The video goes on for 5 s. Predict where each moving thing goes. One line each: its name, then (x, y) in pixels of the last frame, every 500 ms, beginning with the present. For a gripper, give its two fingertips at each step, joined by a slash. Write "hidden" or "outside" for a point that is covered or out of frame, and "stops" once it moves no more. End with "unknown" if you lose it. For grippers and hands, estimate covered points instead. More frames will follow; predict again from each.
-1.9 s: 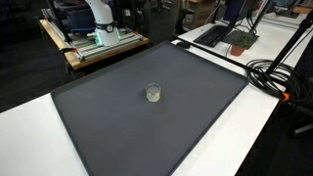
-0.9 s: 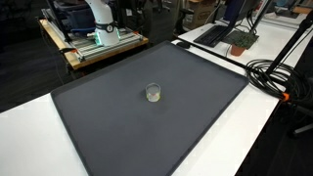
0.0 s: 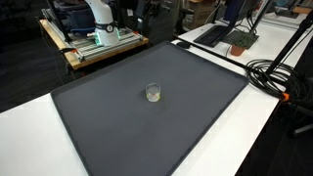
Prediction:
gripper: (140, 28)/(150, 27) (141, 34)/(147, 33) (137, 35)/(141, 35) (134, 45)/(133, 41) (142, 50)/(138, 46) (149, 59)/(143, 55) (151, 62)/(144, 58) (152, 64)/(148, 61) (153, 71)/(152, 69) (154, 79)/(154, 77) (149, 84)/(151, 81)

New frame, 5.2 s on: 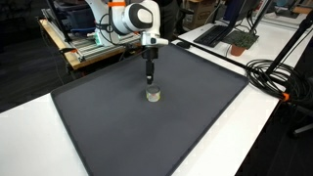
clear cup with colorful label: (153, 92) (153, 92) (153, 92) (153, 92) (152, 92) (151, 89) (150, 84) stops
gripper: (149, 84)/(151, 81) (152, 81)/(153, 79) (152, 84)/(152, 83) (152, 86)/(152, 85) (153, 86)/(153, 85) (150, 81)/(150, 81) (150, 77)/(150, 77) stops

